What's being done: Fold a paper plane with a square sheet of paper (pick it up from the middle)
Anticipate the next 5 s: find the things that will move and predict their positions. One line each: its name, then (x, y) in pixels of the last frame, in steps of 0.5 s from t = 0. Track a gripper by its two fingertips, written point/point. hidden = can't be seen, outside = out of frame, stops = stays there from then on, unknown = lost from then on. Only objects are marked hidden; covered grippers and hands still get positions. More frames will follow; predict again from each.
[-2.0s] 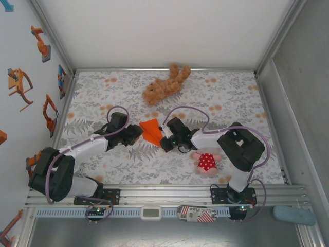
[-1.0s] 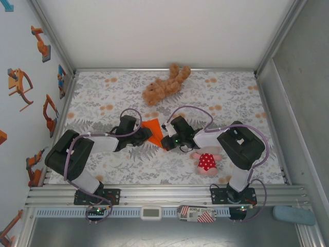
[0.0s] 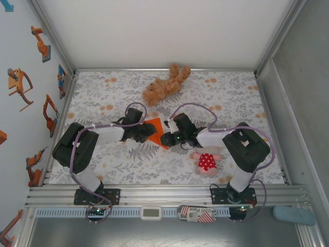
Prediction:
robot's right gripper: (160, 141)/(163, 140) (160, 139)/(164, 138) (159, 141)/(163, 140) (160, 140)/(161, 140) (160, 140)/(160, 140) (165, 135)/(165, 135) (165, 137)/(165, 137) (162, 139)/(163, 139) stops

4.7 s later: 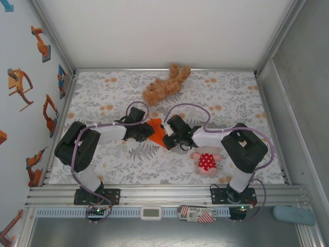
robot's left gripper: (151, 135)/(154, 133) (148, 134)/(152, 131) (143, 138)/(147, 135) (150, 133)/(155, 130) (153, 137)/(159, 133) stops

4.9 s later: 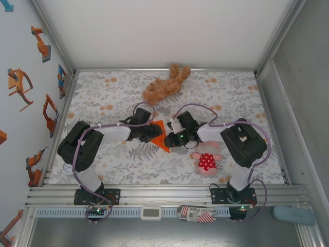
robot's left gripper: (155, 137)/(161, 134) (155, 137)/(161, 134) (155, 137)/(162, 134) (155, 137)/(161, 134) (155, 137)/(162, 134) (155, 138)/(162, 134) (155, 137)/(162, 133) (148, 129)/(156, 125) (158, 128)/(162, 126) (159, 130)/(161, 129) (157, 132)/(159, 131)

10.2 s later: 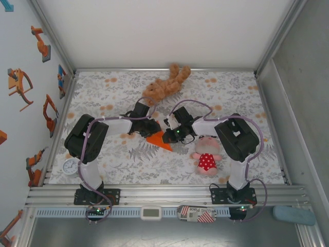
robot's right gripper: (162, 142)/(162, 142) (166, 147)/(166, 147) (171, 151)/(171, 151) (167, 143)/(168, 143) (165, 143)/(165, 143) (172, 152)/(172, 152) (166, 142)/(166, 142) stops

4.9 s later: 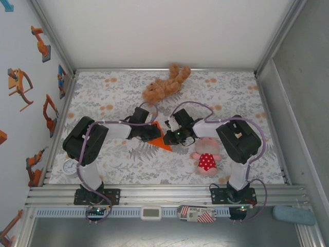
orange folded paper: (156, 135) (156, 135) (157, 134) (157, 133) (157, 133) (157, 132) (157, 131) (156, 127) (151, 109) (147, 98) (147, 98)
robot's left gripper: (160, 136)/(161, 136) (149, 128)/(150, 127) (134, 121)/(136, 120) (136, 126)/(143, 121) (131, 129)/(143, 120) (133, 128)/(144, 119) (134, 129)/(145, 120) (136, 124)/(147, 116) (139, 112)/(147, 108) (145, 110)/(151, 107) (150, 106)/(153, 104)
robot's right gripper: (164, 143)/(164, 143) (165, 143)/(165, 143) (166, 142)/(166, 142) (163, 132)/(165, 133) (165, 125)/(170, 125) (161, 126)/(165, 126) (160, 125)/(162, 125) (160, 119)/(160, 119) (157, 100)/(157, 100) (156, 91)/(156, 91) (156, 90)/(156, 90)

